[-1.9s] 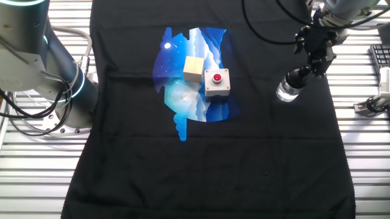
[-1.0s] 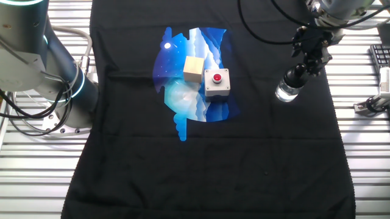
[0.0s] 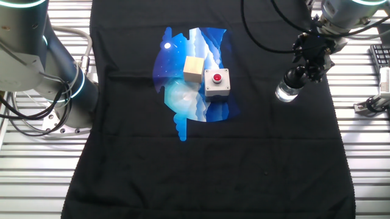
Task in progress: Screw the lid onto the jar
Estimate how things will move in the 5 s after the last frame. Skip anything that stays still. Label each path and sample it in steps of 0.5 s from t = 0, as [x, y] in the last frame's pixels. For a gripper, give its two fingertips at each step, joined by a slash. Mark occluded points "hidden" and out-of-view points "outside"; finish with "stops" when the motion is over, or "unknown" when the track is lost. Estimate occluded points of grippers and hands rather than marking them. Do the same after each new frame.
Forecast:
robot gripper: [294, 62]/[310, 80] [294, 62]/[309, 80] [296, 68]/[305, 77] stops

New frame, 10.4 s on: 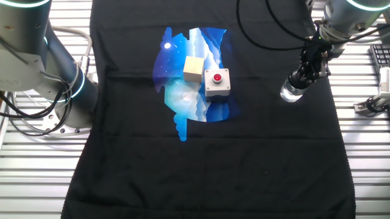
robot gripper: [303, 69]/[306, 78] [303, 70]/[305, 80] [303, 72]/[305, 81] [303, 73]/[304, 82] [303, 73]/[304, 83] [303, 74]/[304, 83] [303, 74]/[304, 83] [303, 73]/[305, 83] [302, 71]/[306, 86] [300, 64]/[307, 92] [299, 61]/[311, 88]

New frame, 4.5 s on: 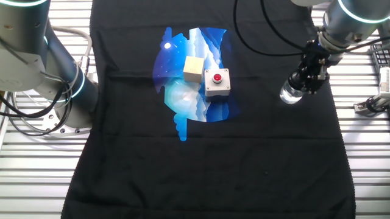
robot gripper: [300, 64]/[307, 92] [299, 61]/[311, 88] [298, 58]/[317, 83] [295, 57]/[321, 75] [294, 60]/[320, 70] [294, 63]/[319, 68] [294, 65]/[319, 66] [295, 67]/[317, 65] [296, 68]/[315, 64] [294, 70]/[314, 67] [290, 72]/[311, 70]

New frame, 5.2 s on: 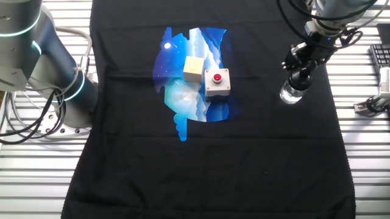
robot gripper: [288, 73]/[310, 71] [290, 73]/[311, 71] [291, 73]/[313, 71] [291, 76]/[311, 74] [294, 76]/[309, 74] [295, 76]/[309, 74] [295, 76]/[309, 74] [297, 75]/[308, 73] stops

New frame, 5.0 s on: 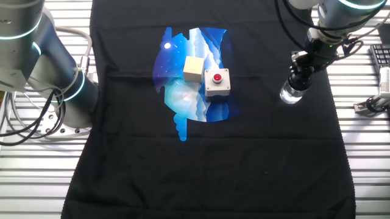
robot gripper: [299, 75]/[308, 73] [299, 75]/[308, 73] [299, 75]/[308, 73] [300, 75]/[309, 74] [300, 75]/[309, 74] [298, 75]/[307, 75] [299, 75]/[308, 75] [298, 74]/[309, 75] [297, 73]/[311, 76] [295, 73]/[313, 78] [295, 71]/[314, 78]

